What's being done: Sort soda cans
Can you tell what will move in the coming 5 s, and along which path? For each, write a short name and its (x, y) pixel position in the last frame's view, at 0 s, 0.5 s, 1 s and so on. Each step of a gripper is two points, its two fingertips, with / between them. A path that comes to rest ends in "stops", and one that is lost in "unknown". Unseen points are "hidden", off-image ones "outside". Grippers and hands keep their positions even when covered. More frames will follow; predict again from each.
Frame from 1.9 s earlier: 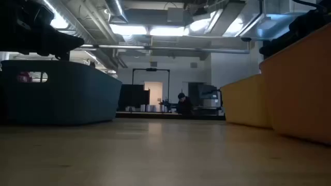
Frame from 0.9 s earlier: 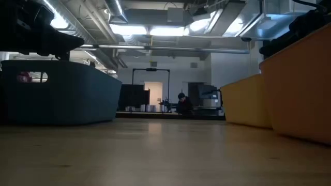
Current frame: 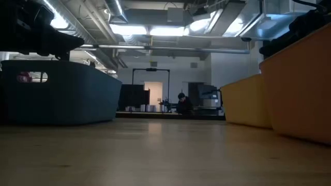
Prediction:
robot's left gripper: (83, 43)/(82, 43) (84, 43)/(84, 43) (83, 33)/(83, 33) (83, 27)/(83, 26) (89, 27)/(89, 26) (100, 19)/(100, 19) (108, 23)/(109, 23) (111, 43)/(111, 43) (110, 51)/(115, 50) (102, 58)/(111, 56) (98, 78)/(107, 77)
robot's right gripper: (263, 49)/(263, 49) (263, 49)/(263, 49) (263, 49)/(263, 49) (258, 50)/(258, 50) (256, 52)/(256, 53) (256, 53)/(256, 54) (256, 56)/(256, 57) (256, 57)/(256, 57) (256, 57)/(256, 57) (255, 61)/(255, 61) (254, 65)/(254, 65)

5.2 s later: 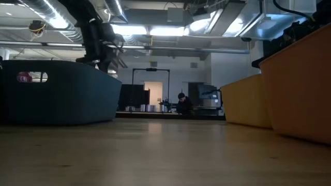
blue and silver soda can: hidden hidden hidden hidden hidden hidden hidden hidden hidden (102, 67) (105, 55)
robot's left gripper: (95, 80)/(104, 80) (91, 85)/(99, 86) (90, 88)/(98, 90) (90, 88)/(98, 89) (89, 88)/(98, 90) (86, 92)/(96, 93) (89, 94)/(98, 95) (89, 94)/(97, 94) (93, 77)/(101, 76) (100, 62)/(107, 59) (103, 52)/(109, 46)

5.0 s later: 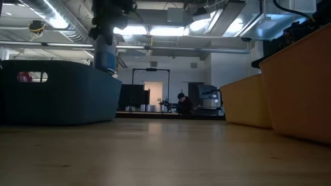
robot's left gripper: (104, 52)/(110, 45) (97, 54)/(101, 50) (82, 76)/(88, 74) (77, 87)/(85, 88) (77, 89)/(85, 91) (78, 87)/(87, 89) (80, 76)/(88, 78) (91, 65)/(97, 60) (84, 46)/(89, 33) (30, 21)/outside outside

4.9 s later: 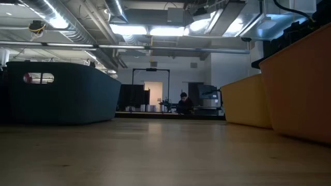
blue and silver soda can: hidden hidden hidden hidden hidden hidden hidden hidden (33, 15) (79, 33) (102, 54)
robot's left gripper: outside outside outside outside outside outside outside outside outside (78, 33)/(88, 26) (99, 50)/(107, 47)

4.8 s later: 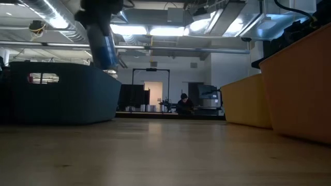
blue and silver soda can: (102, 47) (103, 64) hidden hidden hidden hidden hidden hidden hidden hidden hidden
robot's left gripper: (97, 43)/(107, 38) (101, 59)/(104, 58) (104, 76)/(102, 76) (101, 89)/(97, 90) (105, 89)/(101, 92) (108, 80)/(105, 83) (118, 52)/(118, 53) (126, 32)/(130, 25) (128, 37)/(132, 30) stops
robot's right gripper: (254, 66)/(254, 66) (254, 66)/(254, 66) (254, 66)/(254, 66) (254, 66)/(254, 66) (254, 66)/(254, 66) (254, 66)/(254, 66) (253, 56)/(253, 57) (258, 30)/(262, 31) (249, 47)/(260, 40) (255, 75)/(263, 69) (258, 78)/(261, 72)

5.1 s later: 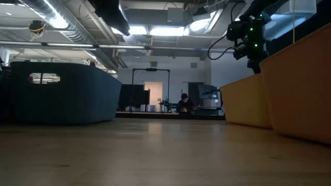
robot's right gripper: (261, 78)/(262, 72) (265, 86)/(264, 80) (267, 90)/(265, 85) (267, 90)/(265, 84) (248, 70)/(250, 68) (253, 47)/(254, 51) (283, 5)/(281, 20) outside outside stops

